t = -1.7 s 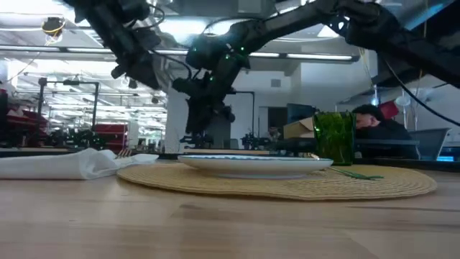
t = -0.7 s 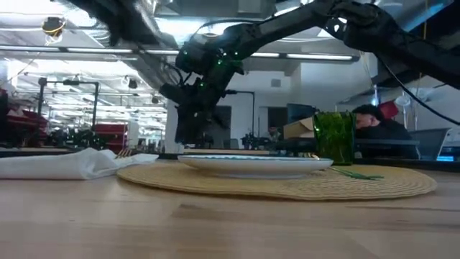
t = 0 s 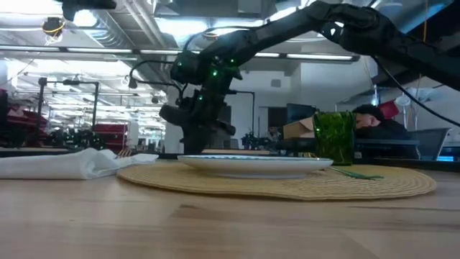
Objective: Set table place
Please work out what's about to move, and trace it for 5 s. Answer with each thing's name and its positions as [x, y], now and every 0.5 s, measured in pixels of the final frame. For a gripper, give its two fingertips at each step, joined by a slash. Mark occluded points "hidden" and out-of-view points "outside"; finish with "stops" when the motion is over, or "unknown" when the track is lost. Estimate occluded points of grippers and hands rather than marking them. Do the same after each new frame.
gold knife: hidden hidden hidden hidden hidden hidden [213, 131] [230, 96] [266, 93] [302, 89] [325, 98]
left gripper: [113, 9]/[116, 5] [112, 14]/[116, 10] [111, 21]/[115, 17] [110, 24]/[114, 20] [111, 31]/[115, 28] [111, 34]/[115, 30] stops
right gripper: [185, 156]/[198, 158] [190, 154]/[199, 155] [194, 156]/[203, 157] [193, 158]/[203, 159] [195, 162]/[204, 163] [204, 158]/[208, 158] [221, 130]/[225, 129] [243, 92]/[247, 91] [276, 88]/[280, 87] [308, 84]/[313, 84] [338, 88]/[343, 87]

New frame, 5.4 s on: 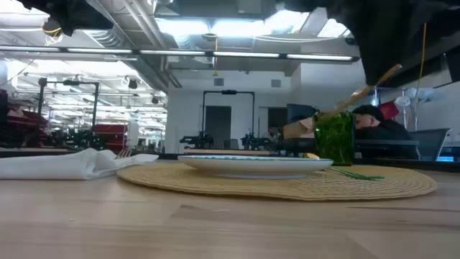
gold knife: [354, 99] [385, 142] [390, 157] [379, 162] [378, 171] [380, 173] stops
right gripper: [369, 86]/[375, 86] [404, 134]/[411, 133] [405, 155]/[412, 155] [386, 163]/[393, 162] [385, 176]/[393, 174] [386, 178]/[395, 175] [384, 177]/[397, 175] [380, 175]/[399, 174] [368, 161]/[382, 158] [362, 143]/[376, 141] [353, 139]/[363, 138]

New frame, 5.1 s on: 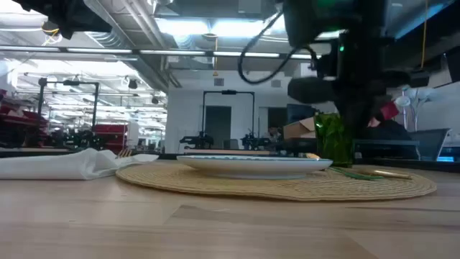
right gripper: [351, 140]/[360, 138] [316, 141]/[325, 140] [248, 124]/[261, 125] [217, 103]/[223, 102] [252, 111]/[259, 110] [288, 118]/[294, 119] [321, 128]/[328, 129] [337, 147]/[343, 148] [340, 159]/[347, 159] [340, 164]/[348, 165] [340, 165]/[348, 165]

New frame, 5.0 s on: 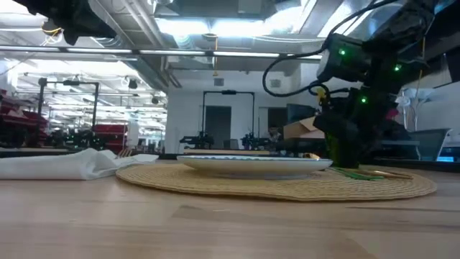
left gripper: [114, 38]/[117, 35] [114, 38]/[117, 35] [114, 38]/[117, 35] [114, 38]/[117, 35] [113, 39]/[117, 36] [113, 42]/[117, 38] [115, 46]/[118, 42] [116, 49]/[120, 46] [117, 53]/[121, 49] stops
right gripper: [340, 165]/[348, 165] [340, 165]/[348, 165] [339, 138]/[346, 139] [338, 111]/[344, 112] [344, 106]/[349, 106] [352, 116]/[359, 116] [354, 130]/[362, 130] [355, 144]/[366, 144] [356, 156]/[369, 157] [355, 164]/[368, 165] [355, 169]/[369, 169]

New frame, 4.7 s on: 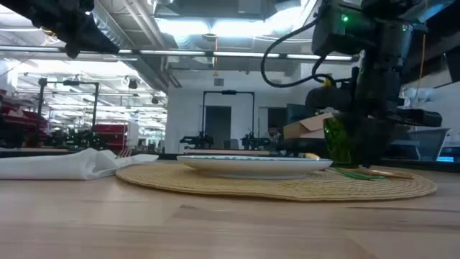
gold knife: [382, 173] [382, 173] [382, 173] [382, 173] [373, 170] [365, 166] [365, 165] [359, 164] [360, 165] [359, 167] [350, 172]
round woven placemat: [276, 181] [276, 181] [276, 181] [273, 181] [265, 181] [256, 181] stops
white plate with blue rim: [254, 165] [254, 165] [254, 165] [252, 165] [245, 166] [238, 166] stops
green chopsticks: [350, 173] [350, 173] [350, 173] [349, 173] [343, 174] [337, 174] stops
gold spoon: [316, 160] [316, 160] [316, 160] [314, 160] [309, 161] [305, 161] stops
white cloth napkin: [73, 165] [73, 165] [73, 165] [72, 165] [67, 164] [62, 164] stops
right gripper: [354, 167]/[368, 168] [356, 170]/[370, 169] [358, 173]/[372, 170] [357, 174]/[363, 173] [352, 172]/[357, 170] [346, 168]/[351, 167] [347, 168]/[352, 167] [342, 167]/[347, 165] [343, 167]/[348, 166] [342, 167]/[350, 166] [340, 166]/[356, 167]

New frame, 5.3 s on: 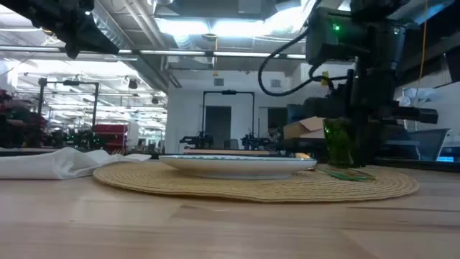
right gripper: [348, 165]/[362, 166] [339, 164]/[351, 164] [333, 167]/[345, 167] [329, 168]/[340, 168] [325, 168]/[334, 168] [323, 165]/[332, 165] [338, 151]/[348, 151] [363, 158]/[374, 158] [368, 169]/[379, 170] [368, 174]/[380, 176] [366, 173]/[377, 176]

